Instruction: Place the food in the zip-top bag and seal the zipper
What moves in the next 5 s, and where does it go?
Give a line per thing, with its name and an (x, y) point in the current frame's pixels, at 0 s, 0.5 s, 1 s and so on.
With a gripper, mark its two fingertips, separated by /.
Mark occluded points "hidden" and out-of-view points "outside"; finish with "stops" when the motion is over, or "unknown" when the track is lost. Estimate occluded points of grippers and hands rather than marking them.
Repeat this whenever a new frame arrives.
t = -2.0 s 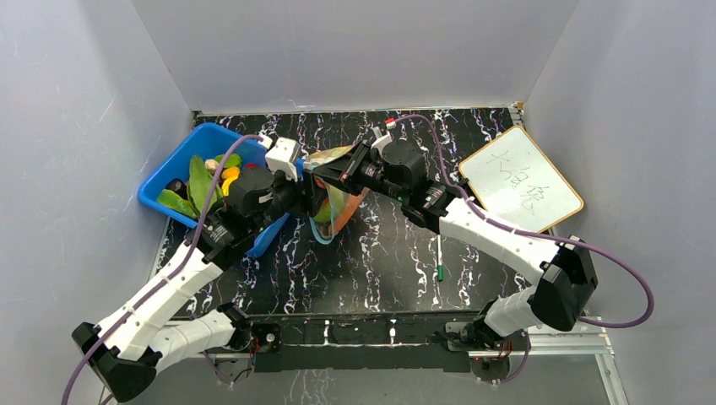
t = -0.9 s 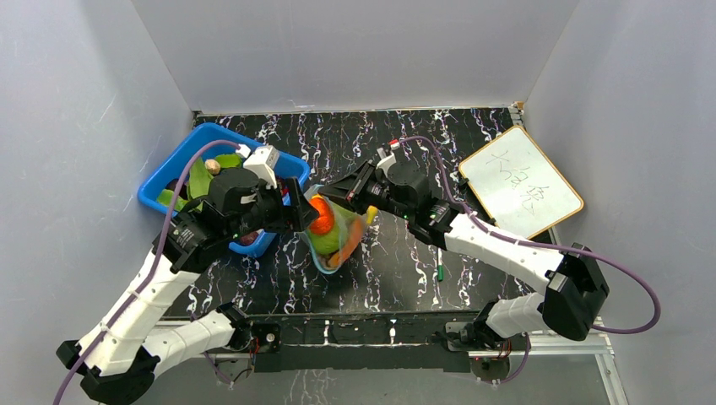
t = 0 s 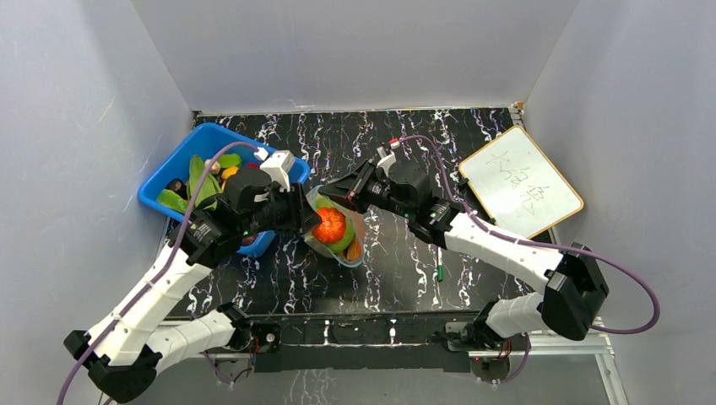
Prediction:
clear zip-top bag: (333, 227) (331, 235) (334, 231) (337, 224) (334, 215) (332, 202) (333, 203) (333, 204) (333, 208) (332, 213) (333, 216)
orange toy pumpkin: (329, 225) (320, 227) (317, 265) (310, 320) (306, 337) (312, 333) hidden hidden hidden (329, 284) (333, 264)
green toy cabbage: (337, 233) (325, 240) (330, 237) (339, 231) (336, 222) (331, 208) (332, 209) (332, 210) (332, 214) (331, 219) (336, 222)
yellow toy bell pepper: hidden (357, 225) (357, 217) (357, 213) (355, 211) (353, 203) (354, 205) (355, 208) (353, 208) (352, 207) (340, 206)
cluster of small tan fruits: hidden hidden hidden (317, 225) (314, 220) (312, 208) (312, 209) (312, 210) (312, 212) (311, 214) (314, 219)
orange toy food slice: (352, 246) (342, 251) (344, 251) (345, 252) (335, 246) (330, 233) (329, 234) (329, 235) (328, 239) (326, 243) (333, 244)
robot's left gripper: (310, 217)/(321, 218) (308, 207)/(322, 207) (312, 203)/(327, 205) (323, 204)/(325, 204) (330, 175)/(332, 176) (319, 162)/(320, 162) (322, 164)/(324, 164) (322, 165)/(323, 165) (320, 168)/(322, 167) (323, 176)/(325, 176) (331, 186)/(332, 186)
robot's right gripper: (320, 188)/(321, 189) (323, 194)/(324, 195) (327, 195)/(329, 196) (339, 174)/(346, 177) (366, 199)/(384, 199) (330, 286)/(349, 267) (314, 351)/(330, 318) (302, 338)/(318, 308) (308, 322)/(323, 298) (318, 304)/(337, 279) (309, 238)/(335, 221)

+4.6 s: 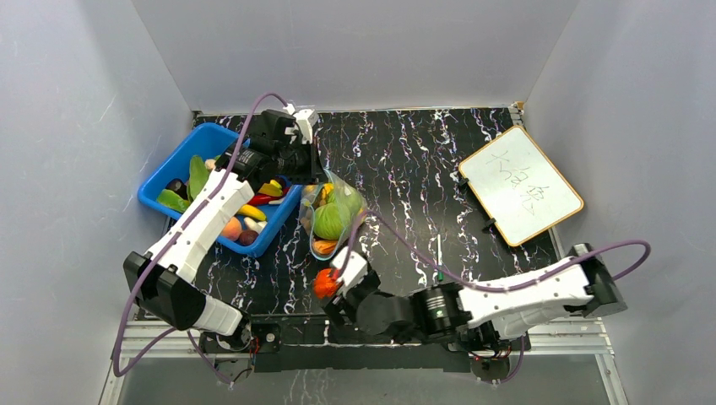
orange toy pumpkin: (329, 284) (334, 258) (338, 232) (344, 210) (352, 208) (356, 202) (354, 202) (356, 207) stops
green toy cabbage: (331, 220) (337, 223) (343, 226) (348, 229) (351, 230) (356, 226) stops
yellow toy bell pepper: (351, 207) (337, 205) (322, 204) (308, 207) (301, 225) (306, 228) (307, 230) (306, 231) (306, 232) stops
cluster of small tan fruits: (311, 215) (315, 220) (320, 225) (325, 232) (331, 242) (337, 242) stops
orange toy food slice: (326, 244) (336, 245) (346, 245) (355, 246) (365, 245) (373, 242) stops
robot's left gripper: (326, 180)/(328, 180) (332, 187)/(333, 187) (333, 190)/(335, 190) (333, 194)/(335, 194) (334, 196)/(336, 196) (334, 199)/(336, 199) (339, 199)/(340, 199) (342, 197)/(344, 196) stops
robot's right gripper: (319, 297)/(340, 272) (309, 227)/(335, 213) (323, 211)/(349, 204) (333, 209)/(359, 206) (337, 208)/(362, 207) (344, 200)/(369, 200) (339, 200)/(363, 200) (340, 206)/(362, 207) (336, 205)/(364, 204) (340, 205)/(375, 200) (348, 206)/(366, 202)

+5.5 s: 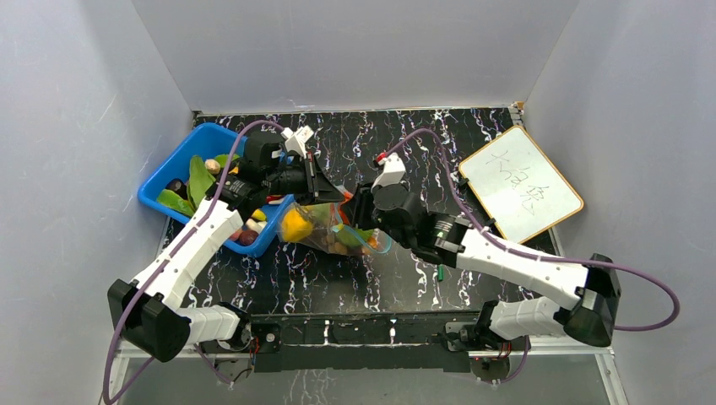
clear zip-top bag: (335, 225) (337, 226) (341, 228) (343, 231) (345, 235) (346, 231) (345, 228) (340, 235) (339, 236) (341, 240) (344, 244)
orange toy pumpkin: (352, 208) (352, 210) (351, 212) (352, 213) (353, 213) (350, 205) (346, 199) (338, 205) (337, 208) (338, 212) (340, 217)
green toy cabbage: (355, 230) (357, 233) (359, 237) (362, 238) (364, 238) (365, 231) (364, 224) (360, 230) (359, 230) (361, 236) (364, 244)
yellow toy bell pepper: (295, 226) (301, 226) (308, 227) (312, 233) (315, 240) (318, 242) (319, 245) (315, 259) (315, 261) (313, 260) (309, 255)
cluster of small tan fruits: (335, 243) (337, 245) (340, 247) (344, 248) (347, 249) (350, 244) (351, 239) (349, 247) (348, 248) (345, 254) (340, 258)
orange toy food slice: (370, 243) (372, 248) (375, 255) (378, 254) (381, 252) (381, 246) (381, 240) (381, 242) (380, 243) (377, 251) (372, 263)
robot's left gripper: (344, 197)/(345, 197) (346, 199)/(347, 198) (347, 198)/(348, 197) (347, 197)/(348, 197) (349, 198)/(351, 198) (353, 193)/(360, 196) (321, 186)/(330, 202) (324, 216)/(331, 235) (332, 221)/(334, 231) (331, 228)/(332, 230) (331, 231)/(332, 233)
robot's right gripper: (343, 206)/(352, 204) (343, 208)/(352, 206) (355, 239)/(368, 227) (349, 239)/(351, 235) (351, 229)/(352, 227) (341, 220)/(343, 218) (346, 220)/(348, 217) (343, 224)/(344, 222) (341, 228)/(342, 225) (337, 228)/(343, 214) (327, 231)/(332, 212)

